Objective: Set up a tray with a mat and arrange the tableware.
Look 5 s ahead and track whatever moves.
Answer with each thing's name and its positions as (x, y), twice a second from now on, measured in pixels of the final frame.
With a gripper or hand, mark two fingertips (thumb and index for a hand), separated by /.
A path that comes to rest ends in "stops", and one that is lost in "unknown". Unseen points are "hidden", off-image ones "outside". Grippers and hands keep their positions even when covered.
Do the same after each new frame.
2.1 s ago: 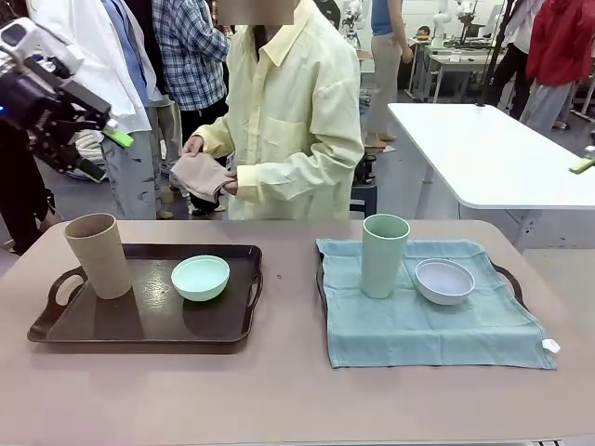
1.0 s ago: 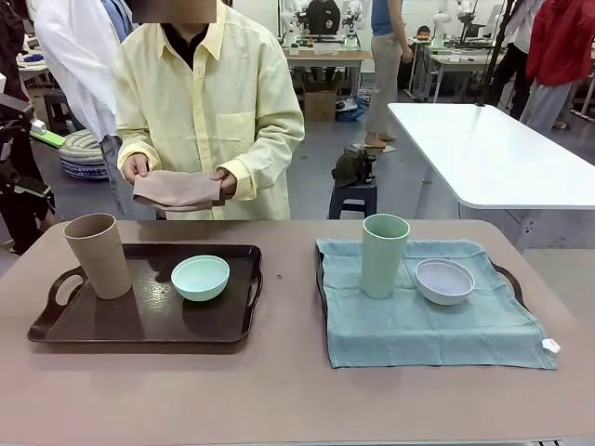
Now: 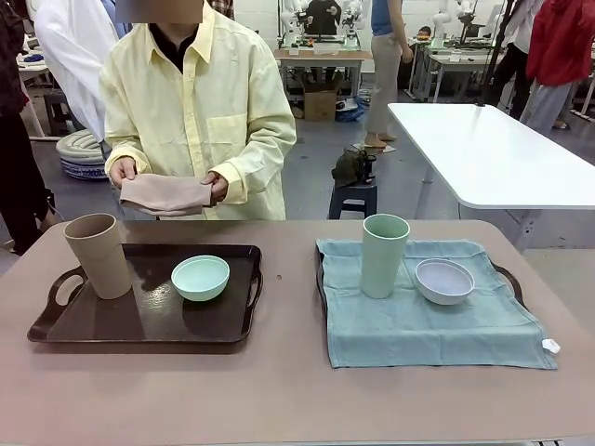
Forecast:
pinkish beige cloth mat: (166, 194) (170, 194) (183, 192) (196, 190) (209, 188) (212, 188) (214, 189) (216, 189) (217, 190) (214, 189) (202, 170)
hand on the left: (131, 178)/(123, 185) (136, 177)/(128, 184) (154, 170)/(150, 180) (172, 163)/(172, 177) (190, 156)/(193, 173) (193, 153)/(198, 168) (197, 149)/(203, 164) (194, 149)/(201, 162) (176, 148)/(186, 161) (153, 144)/(163, 157) (135, 131)/(145, 141)
hand on the right: (202, 182)/(209, 190) (206, 182)/(213, 190) (205, 169)/(211, 178) (204, 156)/(210, 165) (203, 143)/(208, 152) (202, 145)/(209, 153) (202, 147)/(209, 153) (208, 147)/(214, 153) (239, 146)/(239, 155) (263, 149)/(263, 159) (269, 144)/(266, 153)
robot's left gripper: outside outside outside outside outside outside outside outside outside/(1, 157) outside outside/(17, 147)
robot's right gripper: outside outside outside outside outside (517, 223)/(479, 174) (386, 236)/(333, 201) (326, 244)/(279, 225) (315, 241)/(270, 222) (312, 243)/(267, 225) (263, 258)/(214, 250)

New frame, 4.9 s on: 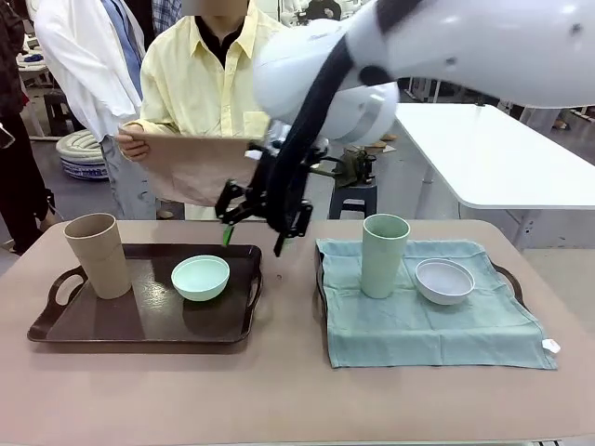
pinkish beige cloth mat: (202, 170) (199, 167) (180, 155) (184, 141) (193, 139) (195, 146) (196, 152) (196, 159) (196, 164) stops
hand on the left: (138, 133)/(146, 143) (127, 119)/(139, 128) (127, 85)/(134, 97) (160, 67)/(165, 81) (184, 94)/(190, 104) (182, 113)/(187, 123) (180, 112)/(184, 120) (179, 110)/(181, 117) (179, 107)/(179, 115) (177, 105)/(178, 114) (184, 112)/(183, 120)
hand on the right: (265, 141)/(262, 151) (276, 155)/(271, 163) (247, 173)/(243, 183) (237, 171)/(233, 181) (220, 127)/(216, 136) (205, 117)/(200, 126) (200, 115)/(196, 124) (195, 112)/(193, 121) (190, 111)/(189, 119) (185, 111)/(185, 119) (189, 115)/(188, 124)
robot's left gripper: outside/(12, 146) outside/(19, 157) outside/(15, 156) outside/(17, 156) outside/(27, 163) (23, 218)/(60, 194) (34, 236)/(68, 213) (34, 245)/(68, 223) (54, 246)/(81, 224) (65, 252)/(90, 230) (82, 260)/(105, 236)
robot's right gripper: (274, 255)/(226, 244) (234, 263)/(185, 260) (230, 260)/(182, 258) (230, 260)/(182, 258) (230, 259)/(183, 258) (235, 258)/(189, 261) (236, 264)/(192, 269) (239, 263)/(195, 267) (247, 263)/(204, 265) (253, 266)/(211, 268) (254, 268)/(211, 270)

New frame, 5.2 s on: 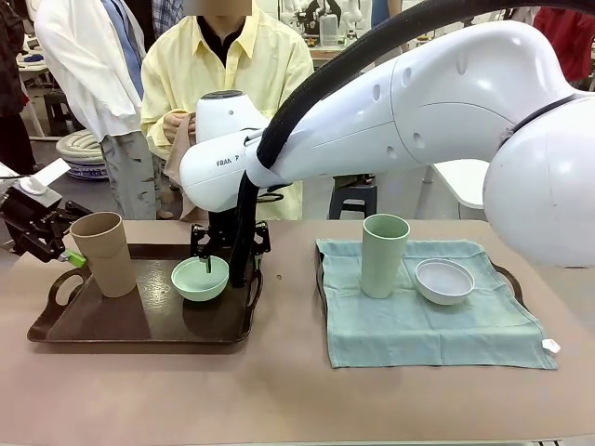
tall brown cup: (104, 254) (105, 257) (106, 258) (106, 259) (106, 259) (94, 242) (66, 200) (37, 158) (25, 143) stops
mint green bowl: (200, 278) (200, 278) (200, 278) (200, 278) (201, 280) (195, 270) (180, 237) (165, 205) (160, 193) stops
pinkish beige cloth mat: (194, 169) (197, 172) (206, 181) (214, 187) (215, 181) (211, 172) (198, 162) (186, 152) (168, 170) (149, 215) (138, 251)
hand on the left: (187, 115)/(185, 123) (192, 121)/(189, 128) (183, 135)/(181, 144) (169, 143)/(170, 155) (148, 128)/(151, 143) (138, 111)/(141, 125) (116, 96)/(120, 111) (94, 80)/(99, 96) (68, 107)/(73, 122) (32, 171)/(37, 187) (11, 232)/(24, 243)
hand on the right: (191, 116)/(189, 126) (196, 123)/(193, 133) (220, 139)/(218, 149) (248, 150)/(245, 161) (278, 140)/(274, 151) (280, 125)/(275, 136) (271, 107)/(266, 119) (261, 89)/(257, 102) (252, 113)/(247, 126) (243, 180)/(239, 194) (236, 238)/(232, 253)
robot's left gripper: (86, 264)/(109, 240) (91, 270)/(116, 246) (99, 269)/(118, 251) (96, 270)/(118, 249) (101, 268)/(117, 252) (101, 268)/(117, 253) (51, 223)/(82, 198) (5, 148)/(45, 125) outside/(39, 133) stops
robot's right gripper: (254, 268)/(212, 270) (254, 270)/(212, 271) (249, 274)/(217, 275) (239, 280)/(224, 280) (232, 282)/(229, 282) (231, 282)/(229, 282) (221, 243)/(219, 243) (207, 196)/(205, 196) (200, 191)/(198, 191) stops

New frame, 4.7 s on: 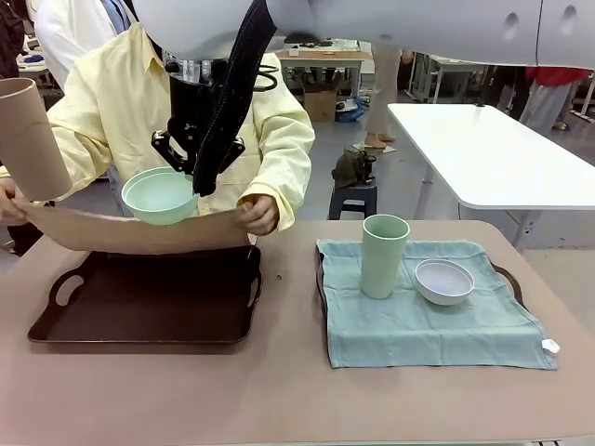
tall brown cup: (27, 139) (27, 139) (27, 138) (27, 138) (27, 138) (27, 138) (29, 141) (36, 153) (61, 191) (84, 225) (98, 237)
mint green bowl: (161, 195) (161, 195) (161, 195) (161, 195) (161, 195) (161, 195) (163, 197) (168, 205) (181, 232) (191, 255) (197, 265)
pinkish beige cloth mat: (142, 232) (136, 264) (139, 309) stops
hand on the left: (16, 194)/(22, 212) (8, 257)/(25, 264) (22, 302)/(6, 321) (73, 261)/(57, 277) (97, 240)/(81, 252) (115, 215)/(107, 224) outside outside outside outside outside
hand on the right: (241, 205)/(238, 220) (233, 260)/(228, 275) (229, 283)/(255, 303) (243, 254)/(259, 266) (251, 238)/(262, 245) (267, 205)/(267, 212) outside outside outside outside outside
robot's left gripper: outside/(39, 128) outside/(39, 128) outside/(39, 128) outside/(39, 128) outside/(39, 128) outside/(39, 128) outside/(39, 128) (10, 166)/(51, 146) (53, 221)/(85, 196) (73, 239)/(100, 215) (86, 250)/(111, 227)
robot's right gripper: (201, 193)/(198, 192) (201, 193)/(198, 193) (201, 193)/(198, 192) (201, 193)/(198, 192) (201, 193)/(198, 192) (201, 193)/(198, 192) (201, 193)/(198, 192) (208, 205)/(206, 205) (217, 234)/(215, 234) (224, 252)/(222, 252) (226, 262)/(224, 262)

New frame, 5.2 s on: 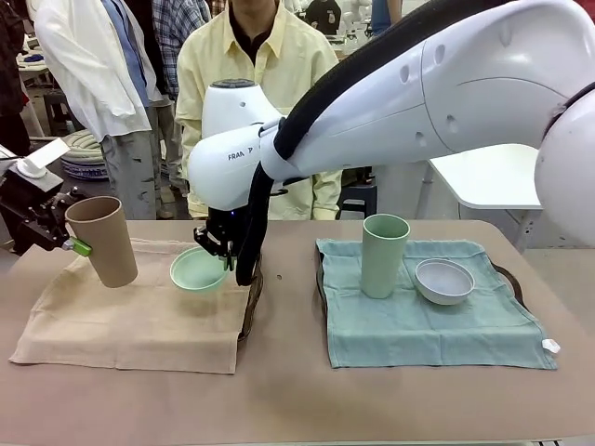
tall brown cup: (103, 241) (108, 251) (109, 256) stops
mint green bowl: (200, 269) (210, 282) stops
robot's left gripper: (92, 253)/(116, 230) (98, 263)/(120, 240) (98, 268)/(123, 242) (97, 268)/(123, 242) (61, 268)/(89, 246) outside/(21, 212) (1, 187)/(1, 168) (48, 165)/(29, 155) (53, 161)/(34, 152) stops
robot's right gripper: (230, 267)/(228, 267) (239, 279)/(237, 279) (246, 277)/(229, 278) (252, 276)/(220, 277) (257, 259)/(221, 258) (274, 235)/(227, 233) (291, 197)/(238, 194) (308, 180)/(250, 175) (308, 175)/(249, 171) stops

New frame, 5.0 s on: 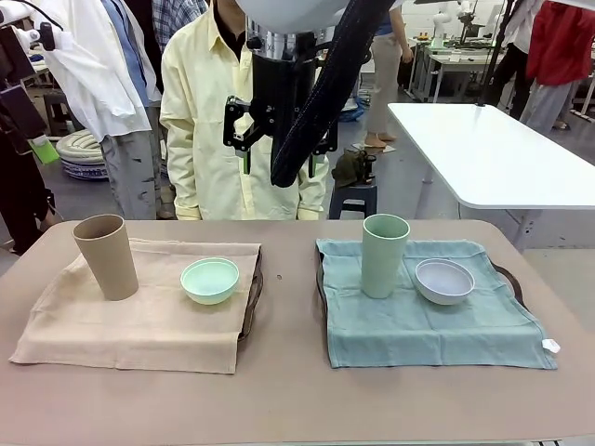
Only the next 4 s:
robot's left gripper: (52, 162)/(33, 154) (54, 183)/(24, 180) (53, 161)/(27, 178) (35, 123)/(39, 164) outside outside outside outside outside
robot's right gripper: (308, 175)/(250, 170) (346, 171)/(289, 160) (411, 186)/(358, 161) (477, 184)/(438, 145) (571, 172)/(552, 113) (584, 177)/(565, 117) outside/(586, 131) outside outside

